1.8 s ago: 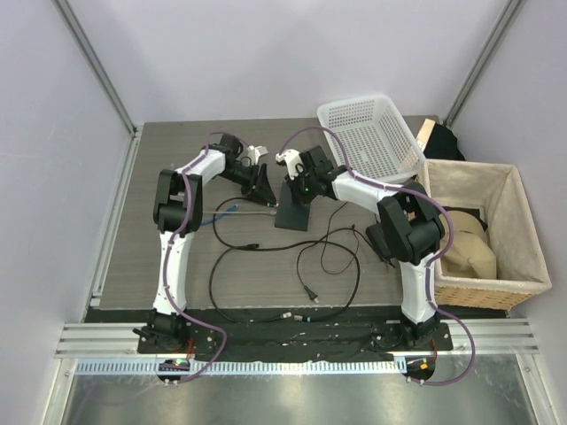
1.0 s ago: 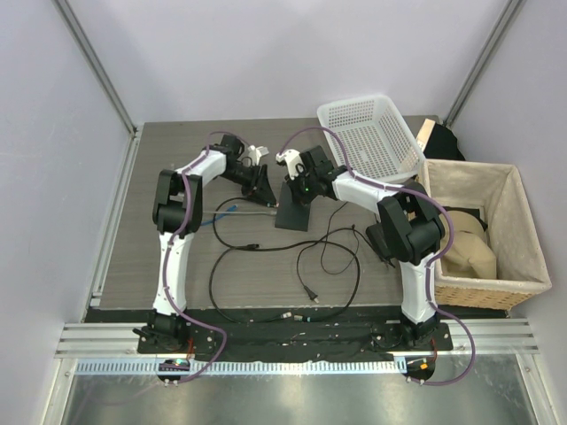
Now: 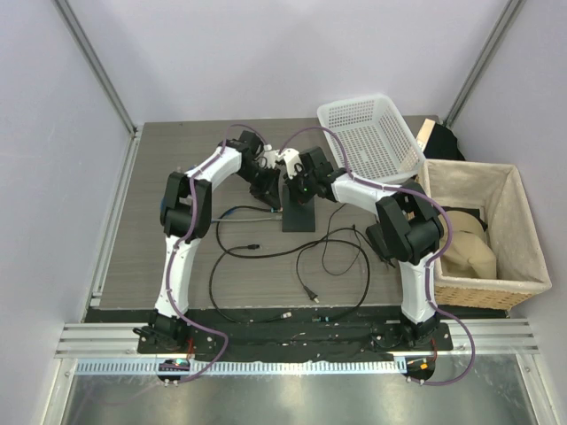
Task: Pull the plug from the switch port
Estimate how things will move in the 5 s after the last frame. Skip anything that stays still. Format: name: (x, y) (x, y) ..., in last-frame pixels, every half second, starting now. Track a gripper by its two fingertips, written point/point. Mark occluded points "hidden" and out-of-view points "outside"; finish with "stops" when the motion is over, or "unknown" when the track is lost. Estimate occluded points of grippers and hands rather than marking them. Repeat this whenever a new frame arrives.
black network switch: (299, 208) (298, 210) (292, 216) (290, 219) stops
long black ethernet cable: (293, 255) (295, 257) (296, 260) (297, 263) (297, 263) (297, 263) (297, 263) (285, 255) (272, 251) (268, 248) (268, 248)
grey ethernet cable: (220, 216) (220, 218) (217, 227) (215, 234) (214, 235) (214, 235) (213, 235) (212, 232) stops
blue ethernet cable: (193, 215) (195, 217) (197, 220) (195, 229) (195, 230) (194, 230) (188, 232) (162, 213) (149, 193) (145, 188) (145, 188)
robot's left gripper: (277, 207)/(279, 207) (277, 210)/(278, 210) (273, 217)/(274, 217) (258, 220)/(267, 219) (250, 218)/(264, 216) (239, 223)/(252, 227) (236, 225)/(238, 226) (191, 201)/(191, 202) (186, 169)/(189, 174) (196, 162)/(217, 176) (199, 236)/(212, 241)
robot's right gripper: (292, 198)/(292, 198) (291, 199)/(291, 199) (291, 200)/(291, 200) (291, 200)/(291, 200) (297, 218)/(297, 218) (297, 218)/(297, 218) (302, 209)/(302, 209) (308, 207)/(308, 207) (314, 203)/(315, 203) (321, 219)/(325, 211) (314, 211)/(319, 204)

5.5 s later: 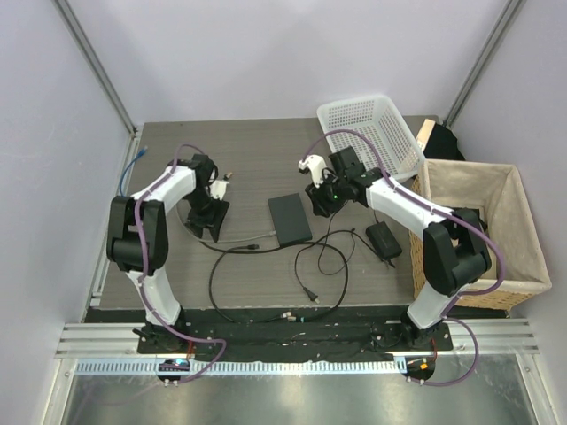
black network switch: (290, 220) (284, 219) (250, 214) (249, 214) (254, 214) (263, 214) (263, 214) (263, 214) (264, 214) (269, 216) (269, 216)
long black ethernet cable: (268, 248) (263, 248) (236, 243) (236, 243) (236, 243) (236, 243) (236, 243) (236, 243) (236, 243) (237, 248) (237, 248)
grey ethernet cable: (209, 233) (206, 232) (178, 224) (177, 224) (181, 225) (186, 227) (186, 227) (186, 228) (186, 229) (190, 235) (190, 235)
thin black power cord: (333, 251) (333, 251) (326, 243) stops
robot's left gripper: (202, 237)/(217, 240) (195, 241)/(208, 245) (163, 231)/(176, 236) (211, 202)/(226, 207) (232, 216)/(240, 216) (231, 216)/(243, 214) (239, 224)/(247, 221) (240, 225)/(246, 223) (241, 226)/(247, 223) (250, 231)/(253, 230) (250, 230)/(252, 229)
robot's right gripper: (315, 212)/(320, 205) (315, 214)/(321, 207) (312, 206)/(319, 198) (291, 192)/(296, 187) (274, 207)/(277, 202) (273, 214)/(273, 214) (270, 218)/(270, 218) stops

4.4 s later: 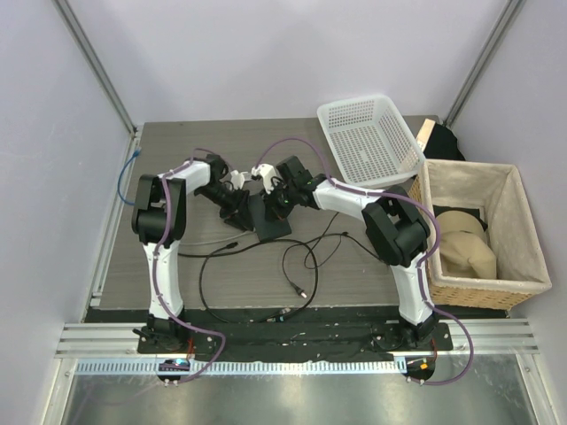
robot's left gripper: (250, 231)/(254, 230) (250, 230)/(252, 229) (247, 230)/(247, 230) (241, 229)/(252, 223) (252, 232)/(260, 226) (253, 232)/(256, 230) (256, 232)/(257, 231) (254, 233)/(256, 232) (245, 224)/(245, 224) (226, 227)/(241, 228) (222, 238)/(235, 255)
robot's right gripper: (268, 218)/(268, 218) (267, 218)/(267, 218) (269, 218)/(269, 218) (269, 218)/(269, 218) (269, 218)/(269, 218) (269, 219)/(269, 219) (270, 219)/(270, 219) (270, 219)/(270, 219) (269, 220)/(269, 220) (269, 219)/(269, 219) (294, 207)/(294, 206)

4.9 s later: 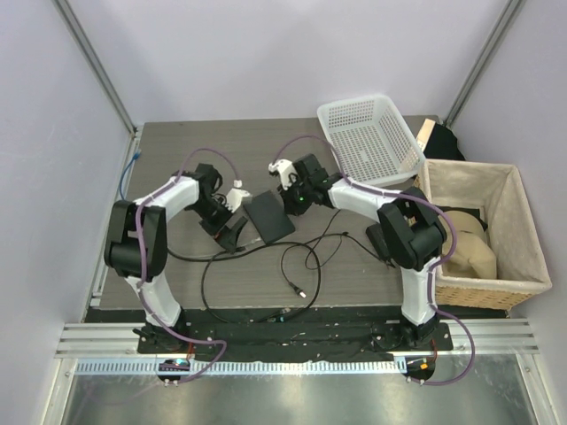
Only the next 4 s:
long black ethernet cable: (237, 250) (233, 246) (213, 221) (188, 182) (190, 204) (188, 208) stops
short black cable: (232, 288) (229, 286) (216, 261) (208, 214) (210, 222) (220, 226) (221, 227) (221, 231) (221, 232)
grey ethernet cable: (192, 245) (190, 240) (184, 234) stops
thin black power cord: (326, 244) (326, 244) (325, 238) (327, 227) stops
robot's left gripper: (220, 238)/(235, 252) (226, 242)/(232, 260) (205, 217)/(205, 217) (191, 171)/(192, 171) (171, 175)/(172, 175) (221, 190)/(243, 198) (241, 225)/(259, 240) (203, 250)/(221, 262) (185, 206)/(212, 219)
robot's right gripper: (288, 210)/(288, 210) (318, 172)/(319, 172) (319, 179)/(320, 179) (318, 178)/(319, 177) (321, 183)/(324, 182) (314, 193)/(322, 188) (315, 233)/(324, 225) (321, 236)/(332, 228) (321, 204)/(340, 196)

